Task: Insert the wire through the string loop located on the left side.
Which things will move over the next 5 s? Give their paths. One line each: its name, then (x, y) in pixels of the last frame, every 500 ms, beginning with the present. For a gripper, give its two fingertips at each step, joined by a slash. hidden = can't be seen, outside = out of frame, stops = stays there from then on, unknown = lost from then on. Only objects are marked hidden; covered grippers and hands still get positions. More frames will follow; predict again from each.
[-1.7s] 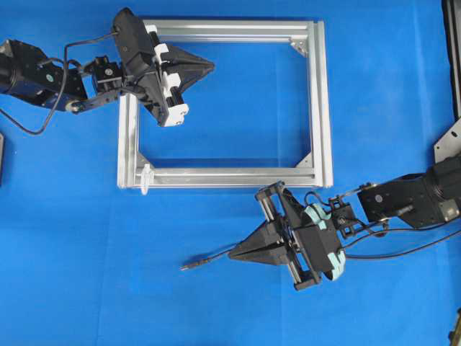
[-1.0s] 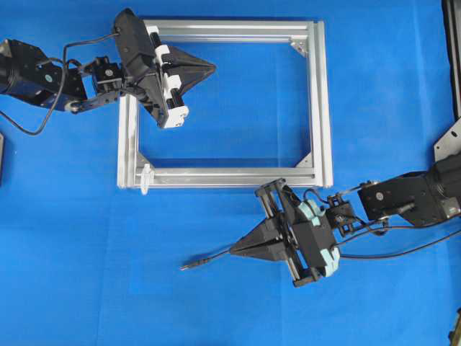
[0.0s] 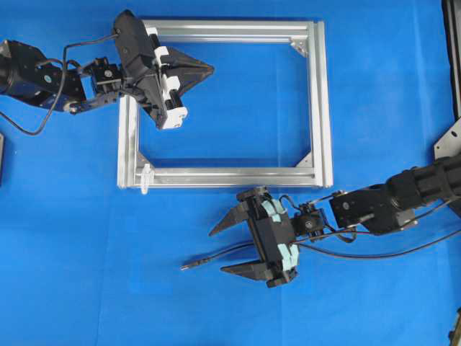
black wire with plug: (322, 252) (322, 252) (321, 251) (321, 250) (322, 248) (322, 247) (322, 247) (322, 243) (319, 222) (317, 204) (314, 206)
robot's right gripper: (223, 276)/(212, 234) (219, 271)/(211, 240) (216, 256)/(215, 256) (217, 255)/(217, 255) (219, 253)/(219, 252) (220, 253)/(220, 252) (220, 253)/(220, 252) (220, 251)/(220, 251) (211, 201)/(211, 200) (211, 179)/(211, 178) (208, 179)/(208, 178)

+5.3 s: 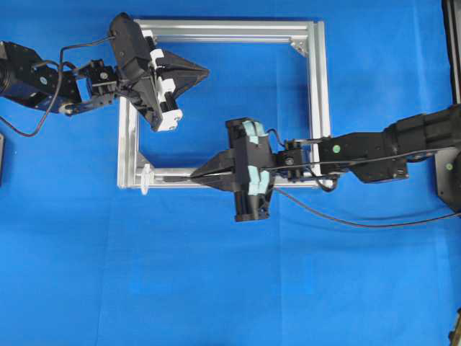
black wire with plug: (308, 208) (305, 210) (303, 211) (303, 211) (303, 211) (301, 211) (292, 210) (284, 211) stops
robot's left gripper: (208, 71)/(209, 74) (205, 72)/(206, 75) (204, 72)/(205, 75) (204, 72)/(205, 75) (203, 72)/(204, 75) (203, 72)/(204, 75) (202, 72)/(203, 75) (202, 72)/(203, 75) (183, 73)/(184, 76) (126, 85)/(127, 88) (115, 99)/(116, 102)
robot's right gripper: (192, 180)/(192, 179) (183, 180)/(183, 179) (184, 181)/(184, 180) (183, 180)/(183, 179) (183, 180)/(183, 179) (182, 180)/(182, 179) (162, 180)/(162, 179) (146, 179)/(146, 178) stops

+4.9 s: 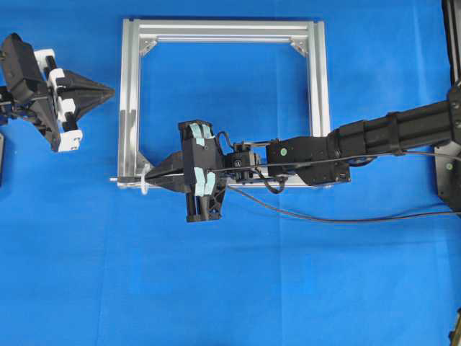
robot's left gripper: (112, 93)/(113, 96) (110, 155)/(110, 158) (107, 171)/(107, 174) (111, 150)/(104, 198) (118, 153)/(112, 201) (132, 160)/(127, 206) (133, 160)/(127, 206) (133, 169)/(130, 197) (134, 179)/(133, 186) stops
robot's right gripper: (147, 179)/(147, 178) (147, 179)/(147, 178) (147, 179)/(147, 178) (147, 179)/(147, 178) (147, 179)/(147, 178) (147, 179)/(147, 178) (147, 179)/(147, 178) (147, 179)/(147, 178) (148, 179)/(148, 179) (149, 179)/(149, 178) (150, 207)/(150, 160)

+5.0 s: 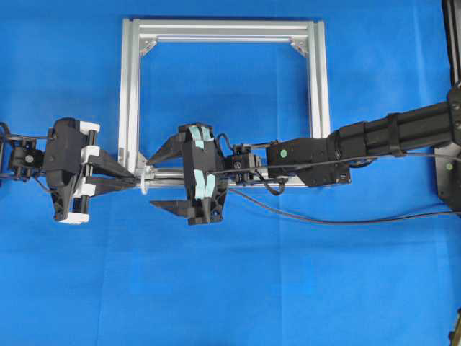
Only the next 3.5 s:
black wire with plug: (284, 213) (274, 213) (253, 216) (250, 216) (253, 216) (262, 213) stops
robot's left gripper: (134, 180)/(133, 186) (110, 177)/(109, 184) (69, 174)/(68, 181) (64, 174)/(63, 181) (69, 174)/(67, 184) (70, 161)/(64, 198) (66, 155)/(58, 194) (64, 151)/(55, 191)
robot's right gripper: (150, 207)/(150, 160) (155, 214)/(155, 168) (155, 216)/(154, 169) (156, 216)/(155, 169) (155, 216)/(155, 170) (155, 216)/(154, 170) (150, 204)/(150, 153) (152, 195)/(152, 138)

